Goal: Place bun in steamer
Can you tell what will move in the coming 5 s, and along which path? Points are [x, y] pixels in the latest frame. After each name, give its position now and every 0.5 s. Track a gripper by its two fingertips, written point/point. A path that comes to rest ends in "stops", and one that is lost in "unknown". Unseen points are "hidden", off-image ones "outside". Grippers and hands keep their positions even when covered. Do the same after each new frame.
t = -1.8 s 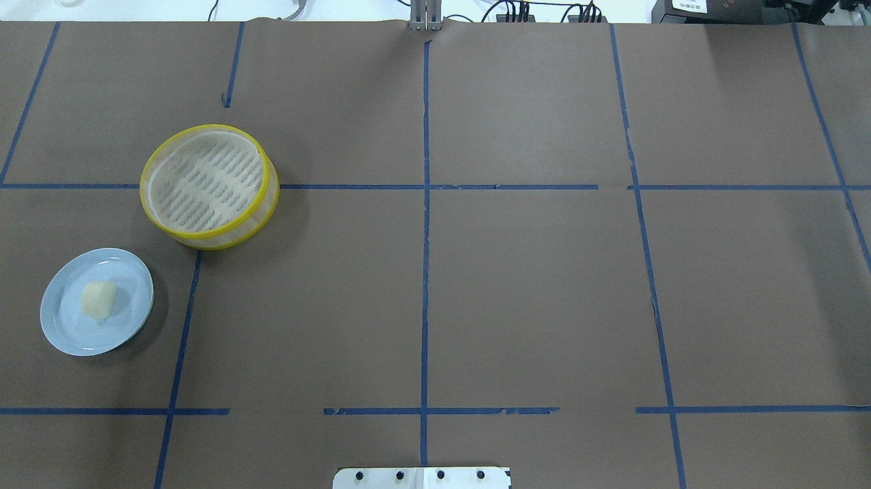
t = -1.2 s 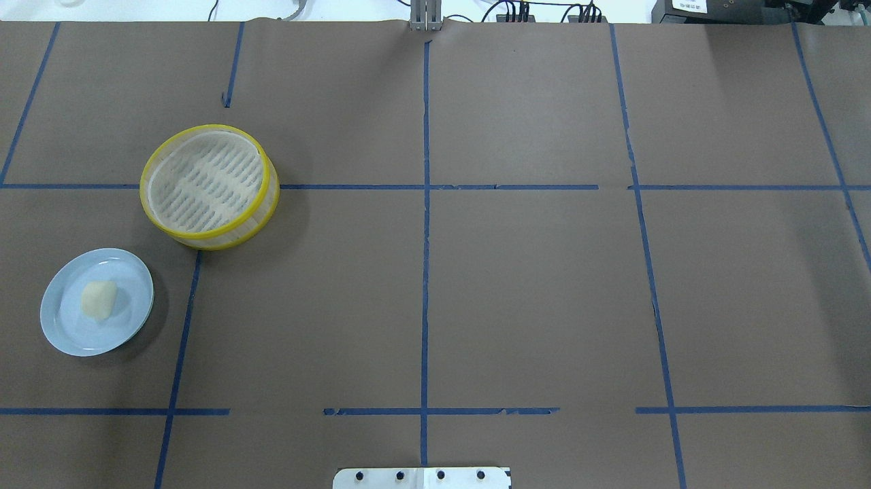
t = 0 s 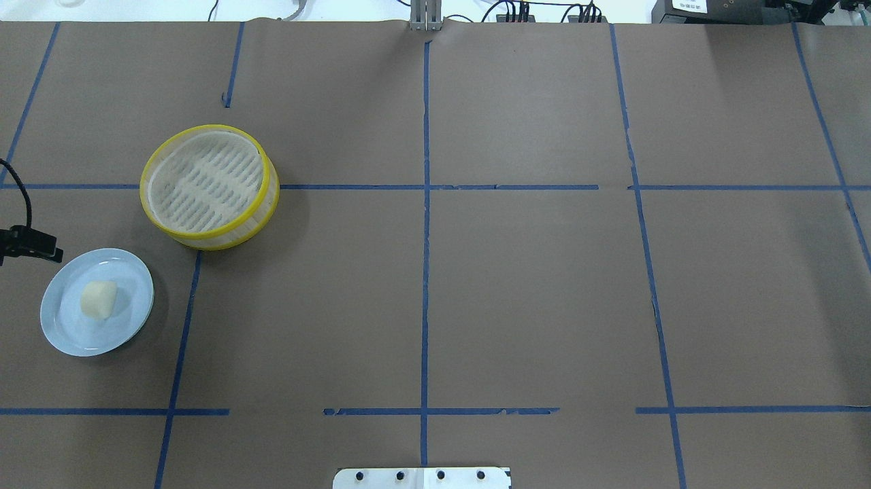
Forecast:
white bun: [98, 299] [98, 299] [98, 299] [98, 299] [98, 299] [98, 299] [96, 300] [102, 287] [136, 243] [171, 199] [189, 187]
robot's left gripper: outside/[54, 255] [49, 279]/[99, 281] [79, 287]/[126, 291] [85, 288]/[128, 292] [84, 292]/[125, 295] [78, 299]/[115, 302] [83, 300]/[112, 302] [95, 291]/[109, 292] [117, 231]/[131, 231] [173, 188]/[188, 188] [190, 200]/[205, 200]

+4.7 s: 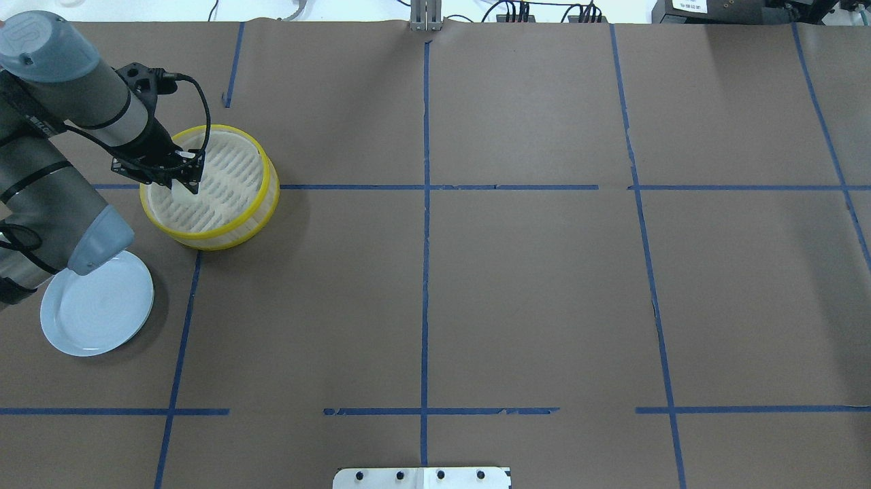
white bun: [184, 182] [192, 189] [200, 197] stops
robot's left gripper: [180, 190]/[194, 189] [194, 203]/[209, 203] [200, 206]/[216, 206] [196, 205]/[223, 205] [176, 186]/[226, 186] [82, 156]/[136, 161] outside outside outside outside outside

